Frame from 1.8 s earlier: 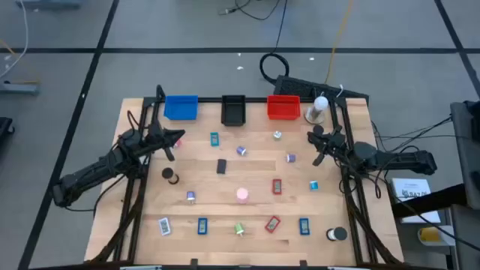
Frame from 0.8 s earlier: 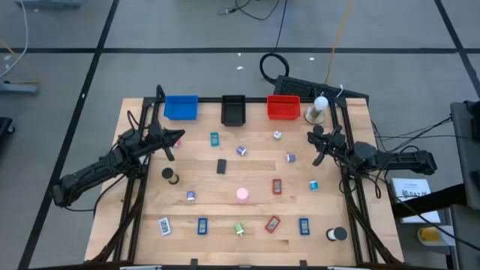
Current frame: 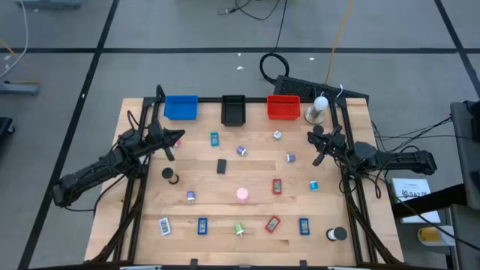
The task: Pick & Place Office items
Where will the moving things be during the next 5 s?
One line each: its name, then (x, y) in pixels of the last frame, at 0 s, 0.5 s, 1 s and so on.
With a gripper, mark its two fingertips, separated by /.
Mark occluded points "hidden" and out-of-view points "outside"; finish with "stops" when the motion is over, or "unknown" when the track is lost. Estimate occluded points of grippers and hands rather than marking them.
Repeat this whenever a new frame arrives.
robot's left gripper: (185, 131)/(186, 132) (185, 131)/(186, 132) (185, 131)/(186, 132) (185, 131)/(186, 132) (185, 131)/(185, 131) (189, 136)/(189, 136) (192, 125)/(192, 125) (195, 129)/(195, 130) (189, 134)/(190, 135) (176, 136)/(183, 141) (172, 140)/(181, 145)

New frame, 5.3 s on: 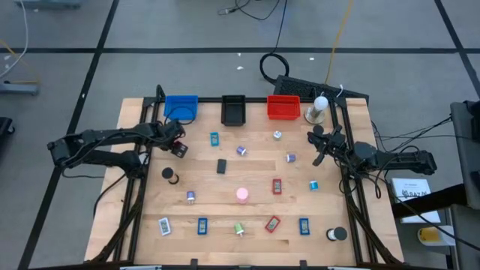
small pink stamp with white cap: (177, 143) (183, 137) (187, 133) hidden hidden hidden (201, 144) (206, 149) (211, 149) (214, 151) (214, 152)
robot's left gripper: (170, 143)/(178, 147) (180, 138)/(180, 138) (181, 130)/(184, 133) (183, 128)/(192, 135) (189, 130)/(194, 134) (202, 129)/(207, 133) (202, 142)/(205, 146) (209, 146)/(213, 150) (211, 146)/(215, 150) (217, 147)/(220, 152) (217, 148)/(221, 155)

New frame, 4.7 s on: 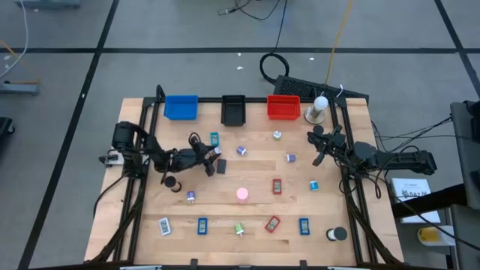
robot's left gripper: (217, 148)/(221, 155) (218, 149)/(221, 154) (213, 144)/(219, 153) (207, 144)/(215, 154) (207, 149)/(215, 158) (209, 151)/(214, 157) (210, 152)/(213, 158) (208, 151)/(211, 156) (196, 139)/(200, 143) (178, 134)/(184, 136) (174, 107)/(180, 108)

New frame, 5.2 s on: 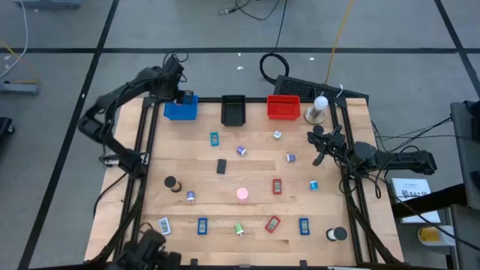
robot's left gripper: (174, 100)/(180, 101) (171, 105)/(177, 105) (172, 106)/(178, 106) (171, 105)/(177, 106) (167, 99)/(178, 101) (186, 114)/(189, 117) (190, 121)/(190, 121) (191, 118)/(191, 119) (190, 118)/(191, 119) (208, 118)/(208, 118) (220, 138)/(220, 138)

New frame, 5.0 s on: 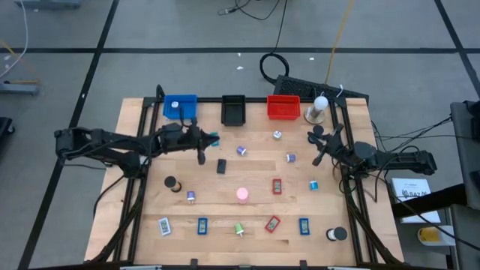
blue bottle with black cap: (316, 134) (316, 134) (316, 134) (316, 134) hidden hidden hidden hidden hidden hidden (290, 101)
robot's right gripper: (307, 136)/(307, 136) (303, 143)/(303, 143) (315, 125)/(315, 125) (314, 114)/(316, 113) (313, 126)/(321, 123) (311, 132)/(323, 126) (311, 132)/(324, 127) (311, 134)/(320, 130) (302, 122)/(310, 119) (289, 99)/(296, 95) (287, 100)/(295, 95)

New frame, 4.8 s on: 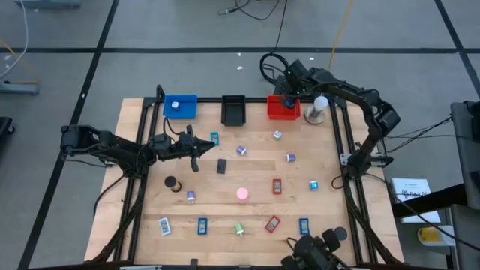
robot's left gripper: (215, 144)/(215, 145) (215, 144)/(215, 145) (215, 144)/(215, 145) (215, 144)/(215, 145) (215, 144)/(215, 145) (215, 143)/(215, 145) (221, 145)/(221, 145) (216, 143)/(219, 146) (211, 138)/(222, 143) (206, 138)/(216, 143) (207, 135)/(217, 140)
robot's right gripper: (288, 98)/(296, 94) (286, 102)/(293, 97) (287, 101)/(294, 97) (287, 101)/(296, 96) (289, 92)/(300, 85) (281, 112)/(283, 110) (273, 128)/(273, 128) stops

